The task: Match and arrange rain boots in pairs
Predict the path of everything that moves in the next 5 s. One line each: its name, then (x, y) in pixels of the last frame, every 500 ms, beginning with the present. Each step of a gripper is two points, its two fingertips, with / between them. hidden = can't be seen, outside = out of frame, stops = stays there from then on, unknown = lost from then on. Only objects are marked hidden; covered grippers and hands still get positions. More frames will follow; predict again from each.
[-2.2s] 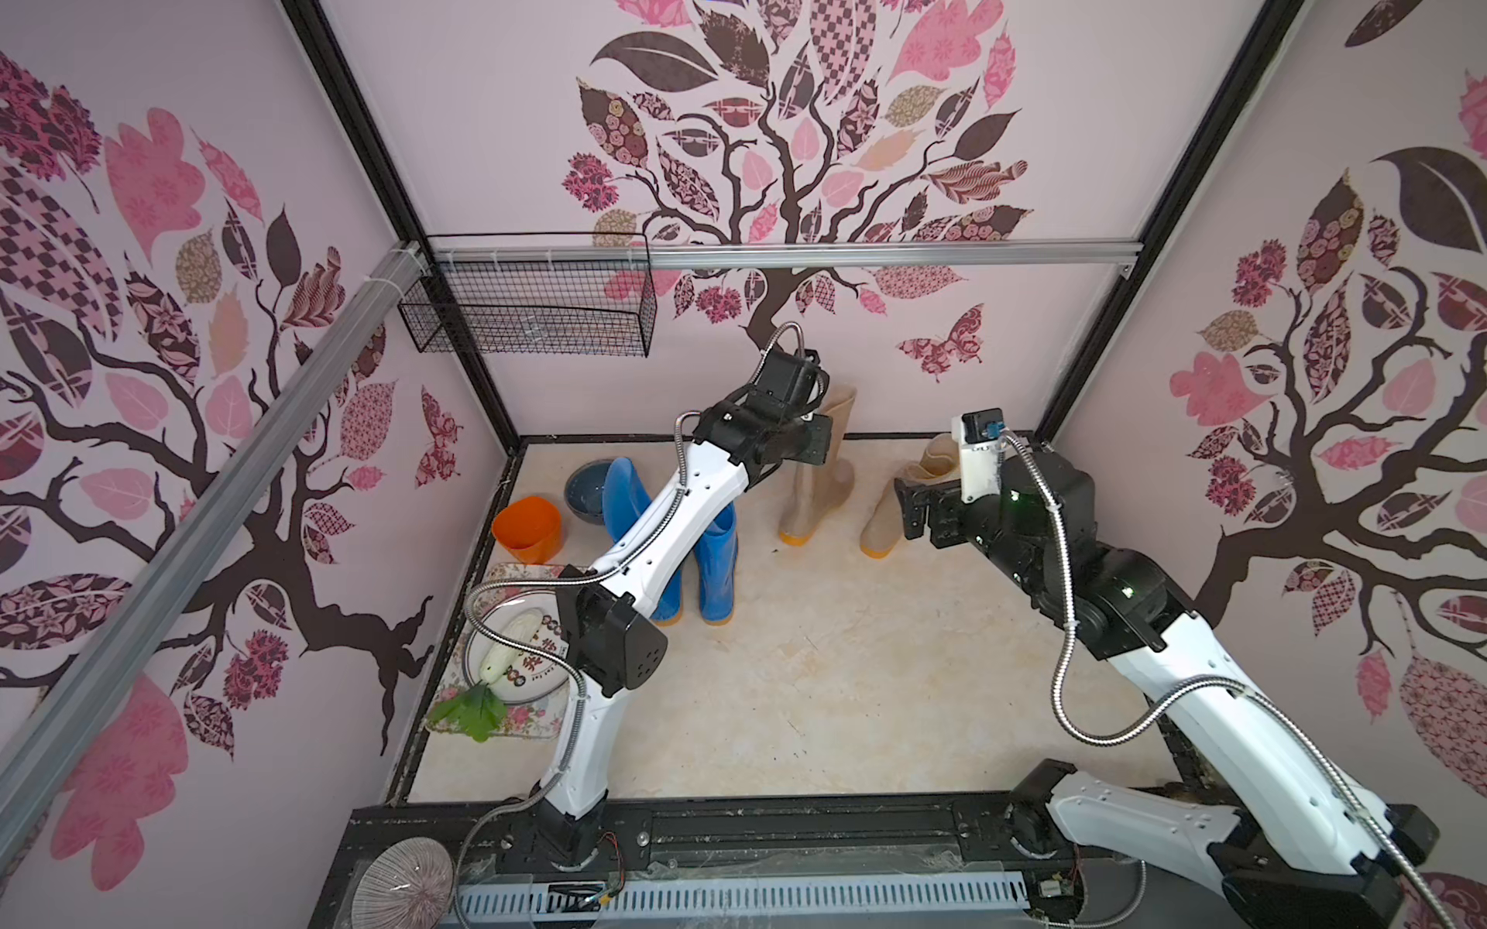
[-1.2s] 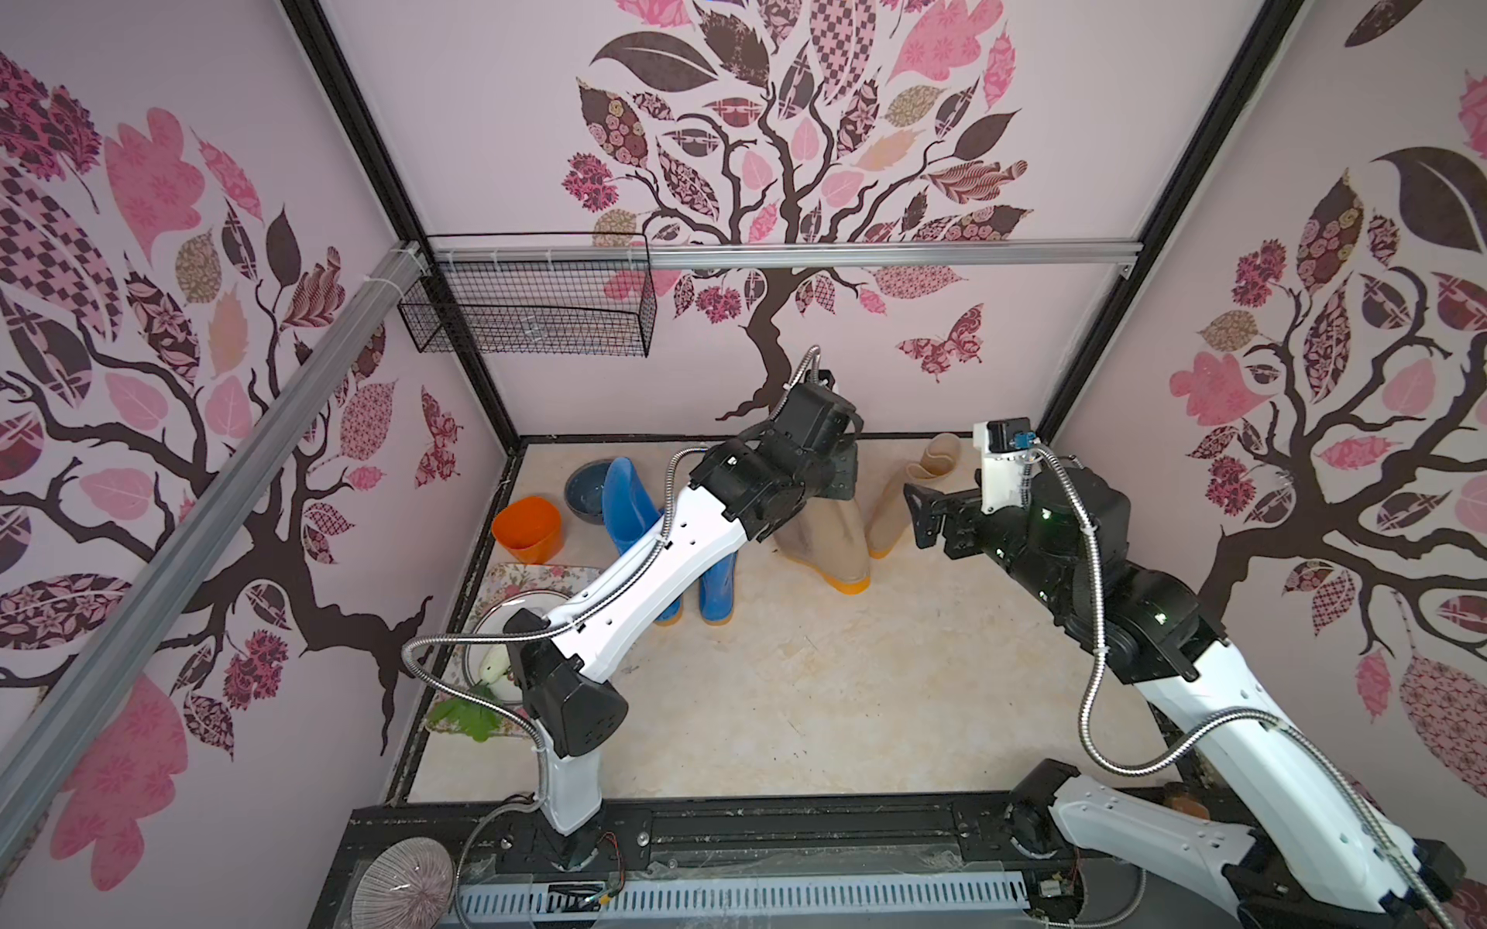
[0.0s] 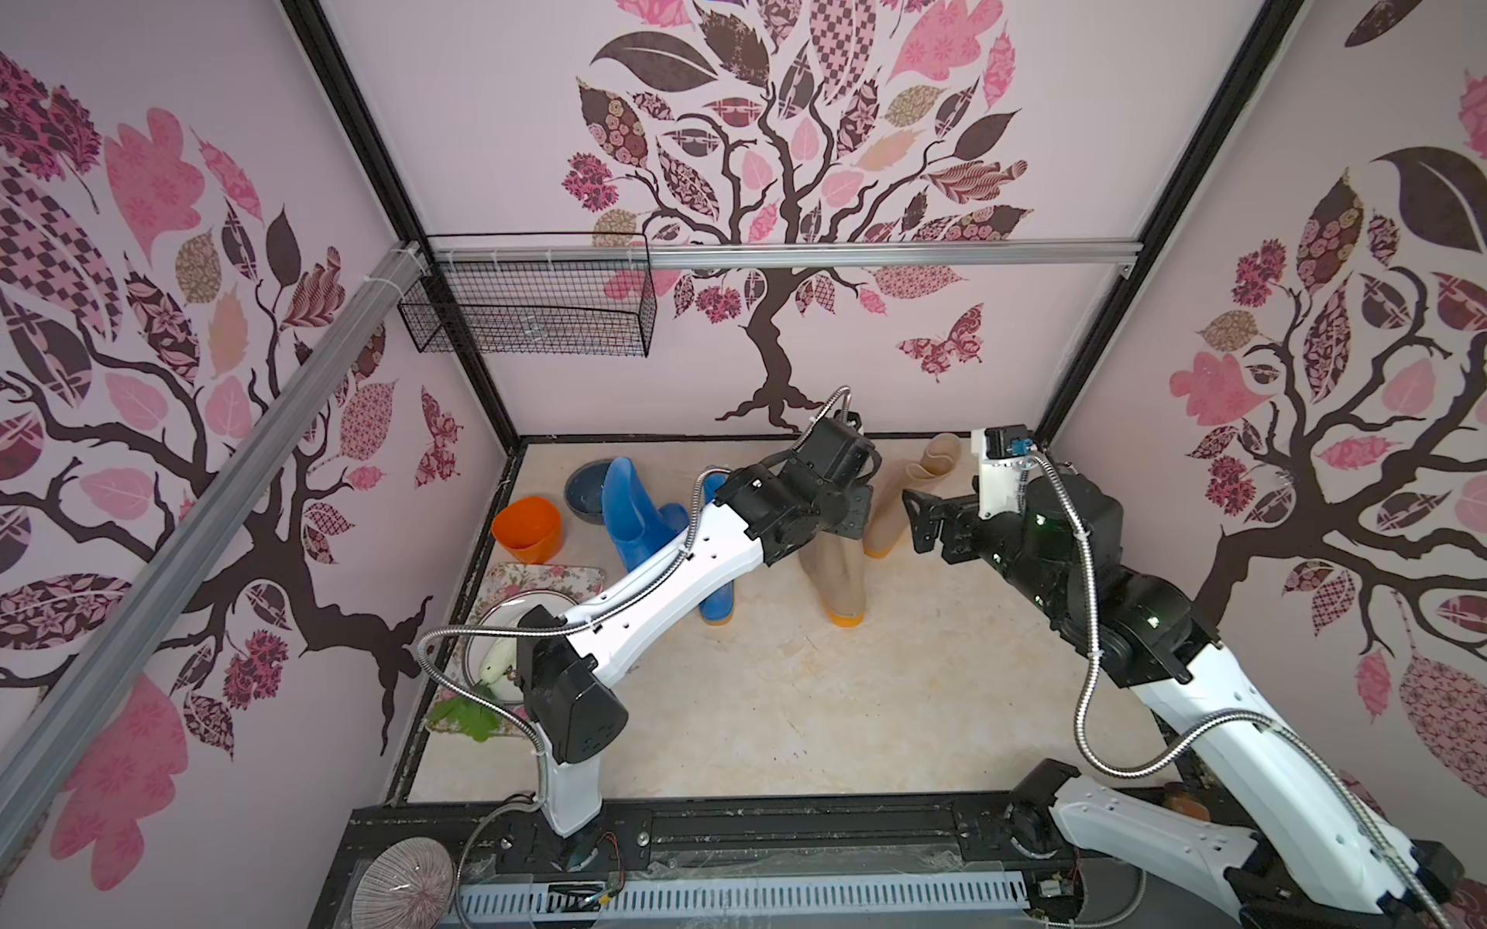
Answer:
beige rain boot: (906, 495) (906, 495) (906, 495) (906, 495) (906, 495) (906, 495) (905, 495) (901, 499) (899, 509) (897, 524) (899, 544)
robot's left gripper: (849, 499)/(849, 499) (848, 520)/(849, 520) (840, 518)/(853, 523) (828, 496)/(860, 508) (793, 468)/(832, 482) (762, 461)/(802, 473) (759, 471)/(798, 482) stops
robot's right gripper: (904, 492)/(972, 478) (903, 491)/(971, 477) (903, 478)/(971, 470) (917, 444)/(976, 455) (912, 441)/(964, 464) (911, 455)/(961, 478) (925, 462)/(941, 468) (933, 455)/(935, 456) (920, 455)/(923, 455) (922, 461)/(924, 461) (924, 484)/(926, 484)

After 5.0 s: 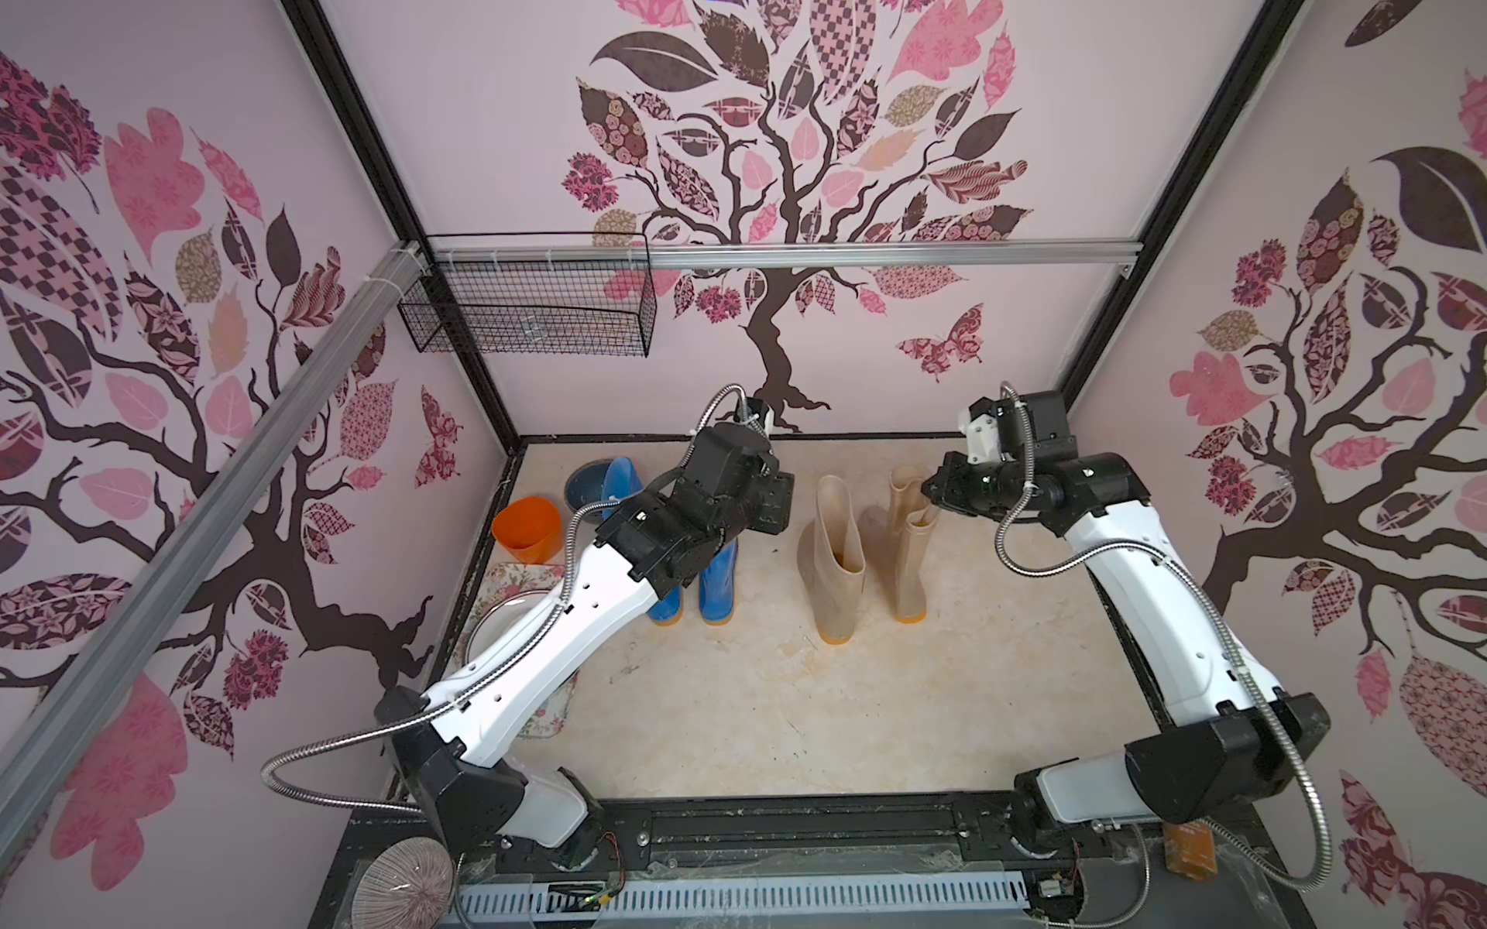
beige rain boot: (899, 546) (895, 550) (893, 557) (896, 563) (905, 571) stops
robot's left gripper: (752, 475)/(792, 484) (754, 475)/(793, 484) (753, 478)/(793, 487) (753, 478)/(793, 487) (753, 480)/(792, 489) (751, 480)/(791, 489) (750, 479)/(790, 488) (734, 473)/(774, 483) (544, 425)/(590, 419) (472, 542)/(516, 524) (522, 576)/(564, 562)
robot's right gripper: (923, 486)/(926, 486) (920, 490)/(923, 490) (916, 505)/(918, 506) (912, 507)/(924, 513) (907, 494)/(951, 508) (910, 491)/(963, 501) (919, 486)/(977, 493) (940, 440)/(1004, 444) (1056, 380)/(1122, 405) (1041, 511)/(1097, 543) (999, 567)/(1054, 590)

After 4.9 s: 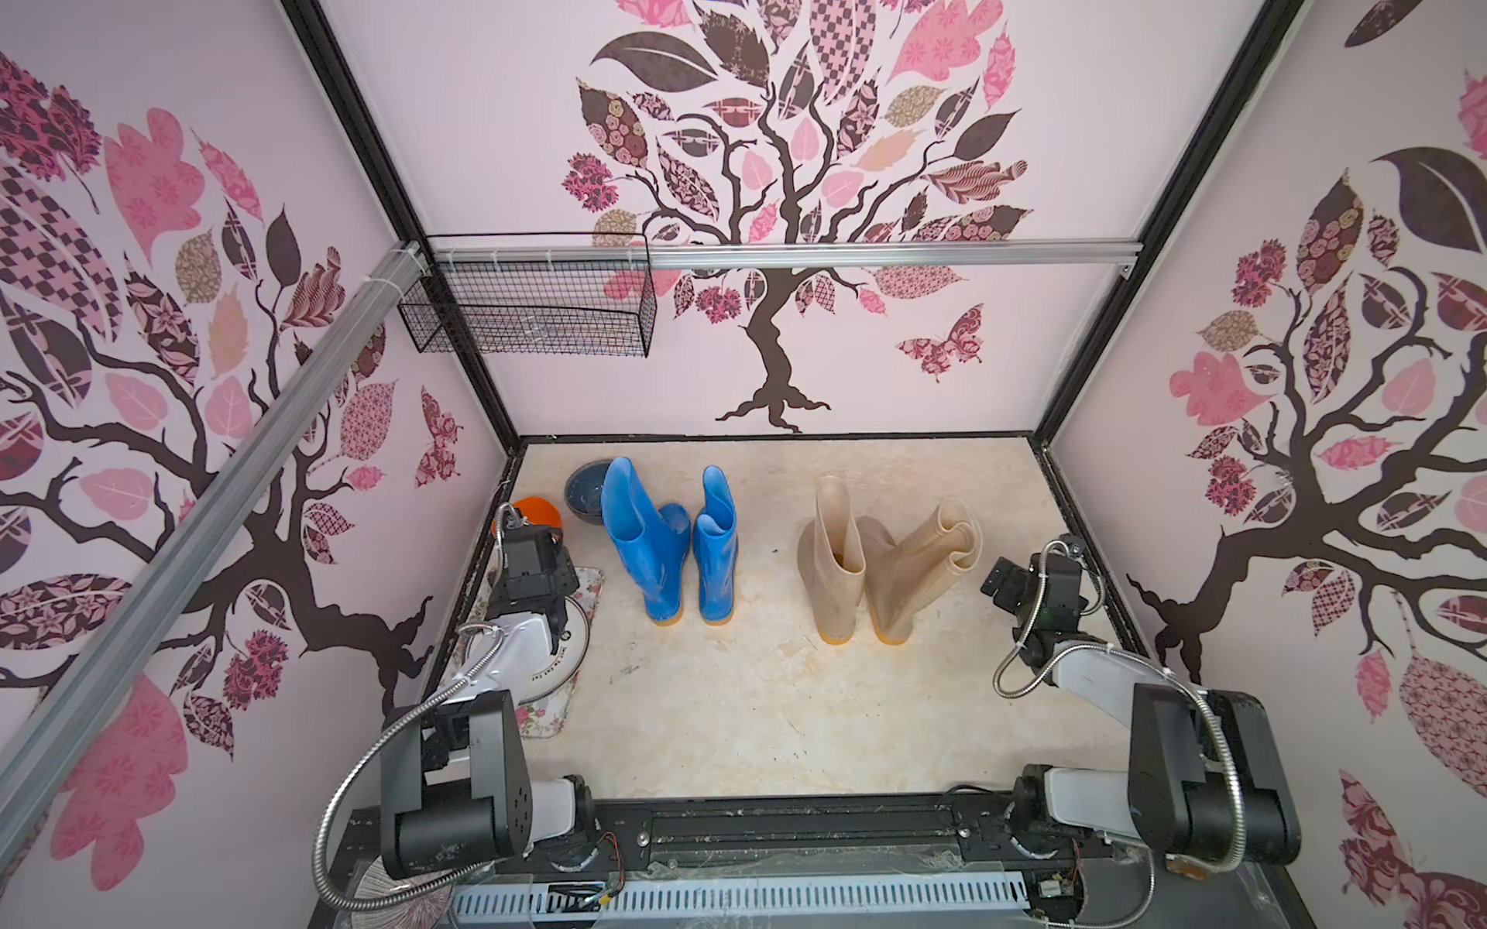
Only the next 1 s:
robot's left gripper: (513, 575)/(555, 560) (544, 565)/(586, 556) (572, 568)/(613, 563)
robot's right gripper: (1006, 563)/(1062, 588) (954, 555)/(1009, 563) (952, 549)/(1008, 555)

